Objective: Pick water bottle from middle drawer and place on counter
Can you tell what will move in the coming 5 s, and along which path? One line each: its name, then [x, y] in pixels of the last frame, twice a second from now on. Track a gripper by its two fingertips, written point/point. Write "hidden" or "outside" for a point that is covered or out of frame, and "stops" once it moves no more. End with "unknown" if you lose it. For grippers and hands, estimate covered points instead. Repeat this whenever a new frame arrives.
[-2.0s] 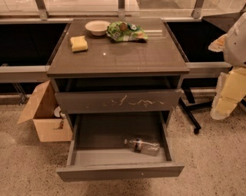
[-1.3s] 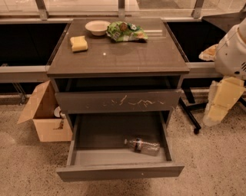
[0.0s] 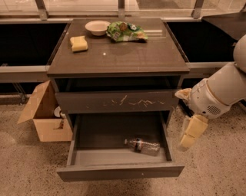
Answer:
robot gripper with yellow fingers: [175, 95]/[181, 149] [167, 106]/[172, 156] [159, 117]/[163, 163] [153, 124]/[157, 168] [154, 127]/[157, 167] [156, 129]/[157, 165] [155, 129]/[157, 162] [152, 127]/[154, 159] [148, 130]/[150, 156] [145, 136]/[145, 154] [144, 137]/[144, 150]

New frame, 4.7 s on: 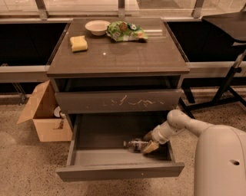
clear plastic water bottle: [141, 145] [142, 143] [144, 136] [145, 130] [149, 123] [155, 112] [160, 100] [160, 92] [160, 69] [160, 53] [158, 52]
robot gripper with yellow fingers: [144, 138]/[144, 152] [144, 136]/[145, 149] [146, 130]/[147, 143] [148, 123]/[149, 137] [151, 115]/[154, 130] [157, 104]/[160, 120] [163, 90]/[166, 107] [163, 83]/[166, 100] [163, 59]/[166, 77] [163, 43]/[165, 62] [162, 43]/[164, 62]

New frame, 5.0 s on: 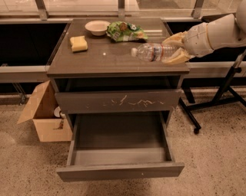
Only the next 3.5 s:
clear plastic water bottle: [158, 52] [150, 44] [145, 38] [144, 35] [145, 37] [144, 41] [143, 46] [147, 42]
robot gripper with yellow fingers: [162, 43]/[164, 62] [155, 36]/[154, 54] [151, 31]/[149, 47] [149, 29]/[146, 44] [150, 32]/[146, 46] [152, 32]/[145, 50] [156, 28]/[146, 59] [160, 21]/[149, 58]

